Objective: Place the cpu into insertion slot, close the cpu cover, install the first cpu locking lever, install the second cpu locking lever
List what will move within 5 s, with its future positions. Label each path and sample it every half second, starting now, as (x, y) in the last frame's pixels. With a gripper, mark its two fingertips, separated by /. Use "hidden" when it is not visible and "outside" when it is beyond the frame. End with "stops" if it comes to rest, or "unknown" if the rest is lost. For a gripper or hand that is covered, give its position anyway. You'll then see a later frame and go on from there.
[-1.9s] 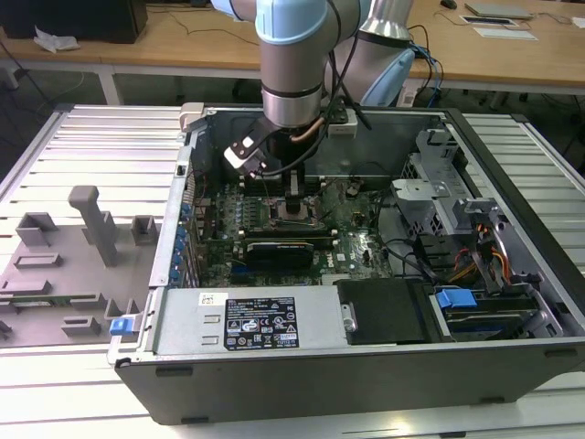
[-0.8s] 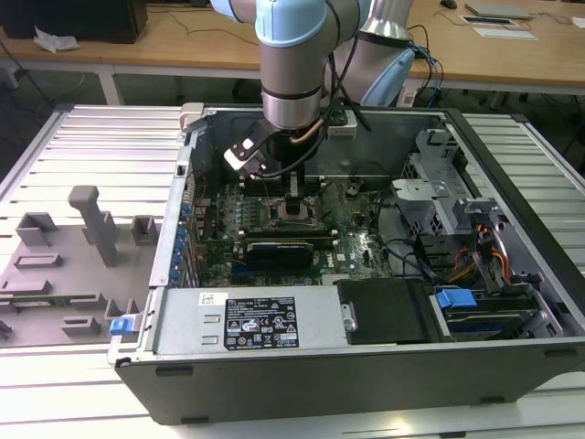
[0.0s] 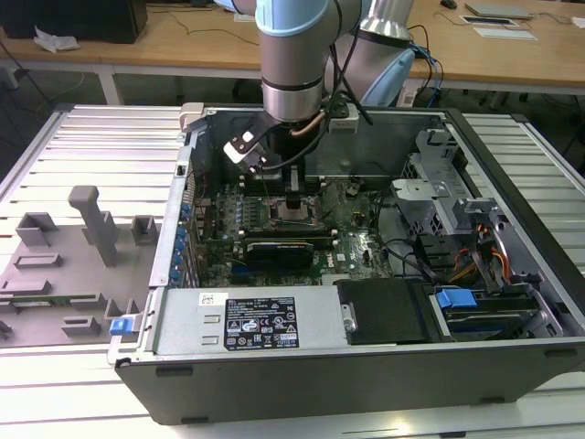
gripper: (294, 206)/(294, 205) (294, 201)/(294, 201) (295, 195)/(295, 194) (296, 188)/(296, 188) (296, 187)/(296, 187) (296, 187)/(296, 187) (296, 187)/(296, 187) (296, 185)/(296, 185) (300, 185)/(300, 185) (303, 185)/(303, 185) (308, 185)/(308, 185)

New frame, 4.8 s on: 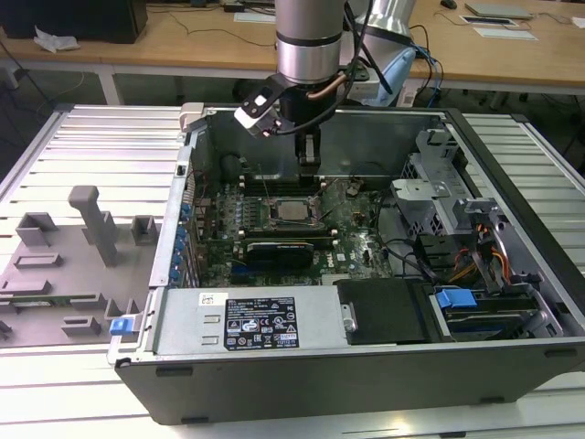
gripper: (306, 185)/(306, 185) (311, 185)/(311, 185) (314, 185)/(314, 185) (319, 185)/(319, 185) (325, 185)/(325, 185) (330, 185)/(330, 185) (334, 185)/(334, 185) (338, 185)/(338, 185) (344, 185)/(343, 185) (349, 185)/(349, 185) (354, 185)/(354, 185)

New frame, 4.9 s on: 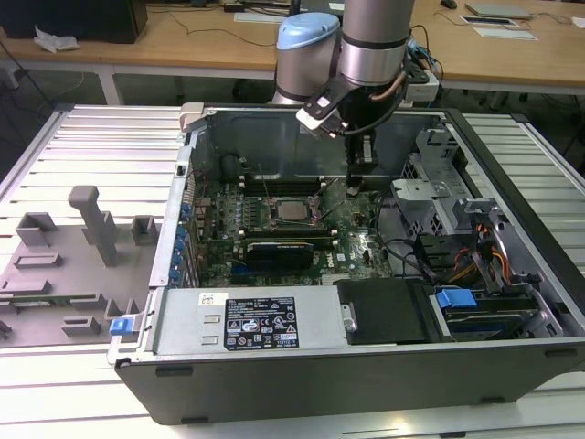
metal cpu cover: (328, 200) (328, 200) (328, 200) (328, 200) (324, 199) (317, 197) (308, 202) (298, 207) stops
gripper: (353, 185)/(353, 185) (355, 186)/(355, 186) (353, 191)/(353, 191) (352, 194)/(352, 194) (351, 194)/(351, 194) (343, 195)/(343, 195) (333, 195)/(333, 194) (321, 193)/(321, 193) (320, 193)/(320, 193) stops

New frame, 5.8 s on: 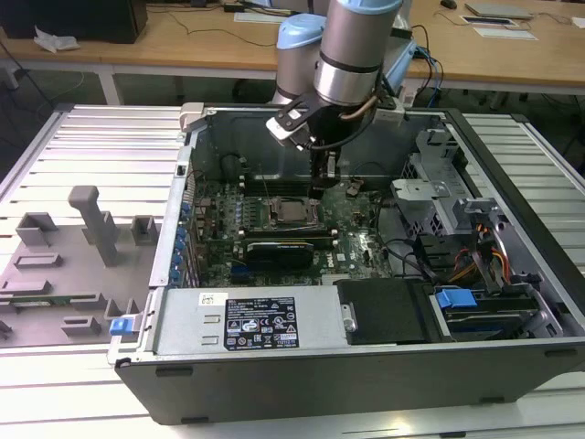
gripper: (314, 197)/(314, 197) (311, 198)/(311, 198) (306, 199)/(306, 199) (300, 199)/(300, 199) stops

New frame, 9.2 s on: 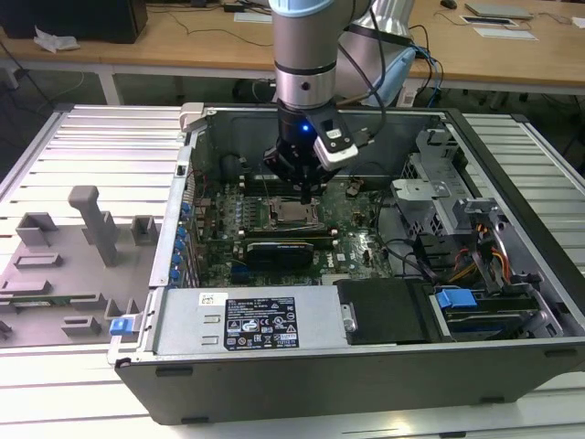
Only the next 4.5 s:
gripper: (306, 201)/(306, 201) (306, 201)/(306, 201) (298, 201)/(297, 201) (297, 202)/(296, 202) (297, 202)/(297, 202) (297, 206)/(297, 206) (296, 208)/(296, 208) (288, 209)/(288, 209) (279, 210)/(279, 210) (276, 212)/(276, 212)

